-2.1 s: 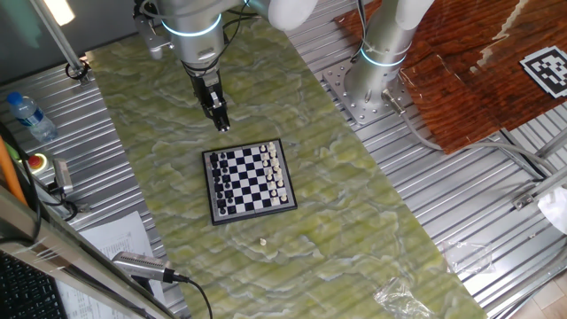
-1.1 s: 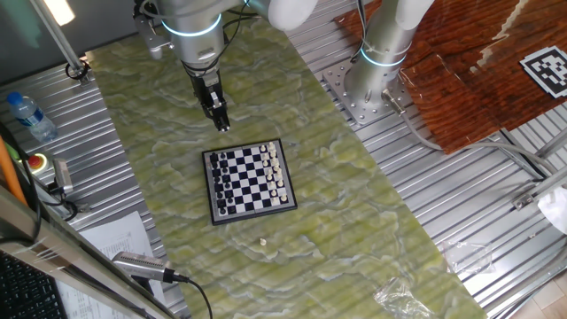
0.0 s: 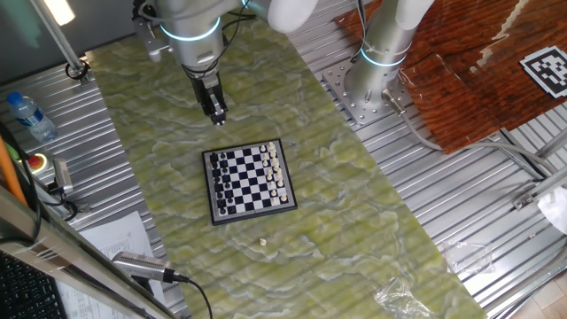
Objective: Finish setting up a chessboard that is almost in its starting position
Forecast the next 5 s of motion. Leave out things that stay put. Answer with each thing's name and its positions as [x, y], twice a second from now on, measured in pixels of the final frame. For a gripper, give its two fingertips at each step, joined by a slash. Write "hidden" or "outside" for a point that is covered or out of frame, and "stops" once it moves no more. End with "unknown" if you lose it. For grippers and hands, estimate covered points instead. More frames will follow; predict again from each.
gripper: [218, 125]/[210, 110] [214, 120]/[214, 120] [222, 137]/[222, 137] [219, 161]/[219, 161] [218, 168]/[218, 168] [218, 169]/[218, 169] [217, 170]/[217, 170] [227, 182]/[227, 182] [246, 194]/[246, 194] [253, 200]/[253, 200] [259, 207]/[259, 207]

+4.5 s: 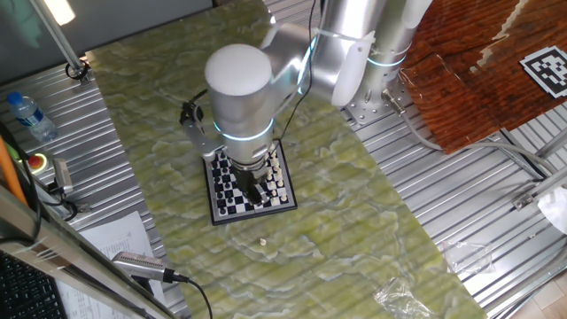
gripper: [253, 200]/[253, 200] [255, 203]/[255, 202] [265, 221]/[262, 217] [265, 219]/[262, 216] [266, 218]/[262, 214] [265, 219]/[262, 215] [256, 218]/[252, 213] [256, 226]/[246, 214] [260, 233]/[255, 227] [259, 238]/[255, 232] [259, 239]/[255, 233]

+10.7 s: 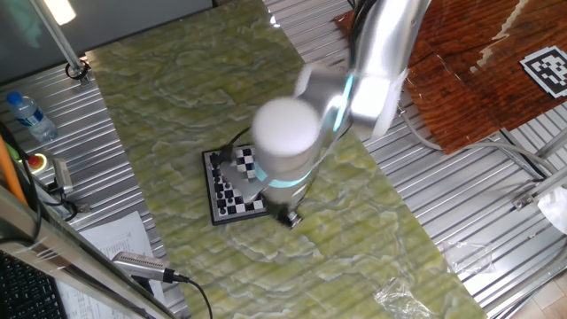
gripper: [282, 214]/[281, 212] [285, 198]/[283, 197] [283, 187]/[282, 186] stops

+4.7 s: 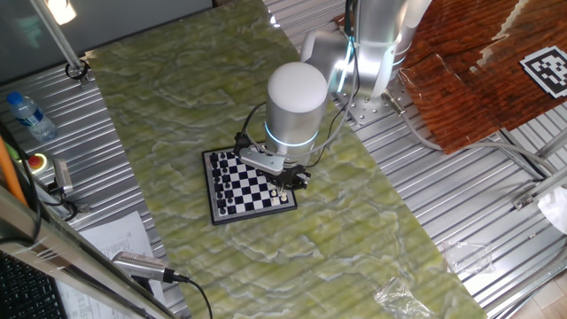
gripper: [283, 189]/[282, 188] [283, 189]/[282, 188] [284, 188]/[282, 188] [283, 189]/[282, 189] [284, 189]/[282, 188] [284, 189]/[282, 188] [286, 190]/[280, 187] [288, 188]/[281, 186] [290, 186]/[283, 184] [294, 178]/[293, 177] [287, 169]/[287, 169]

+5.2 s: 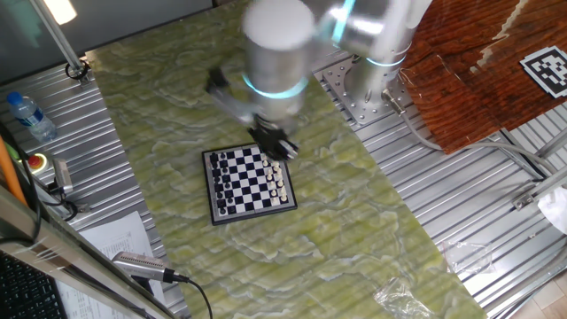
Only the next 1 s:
gripper: [275, 161]/[275, 161] [251, 142]/[251, 142] [243, 140]/[243, 140]

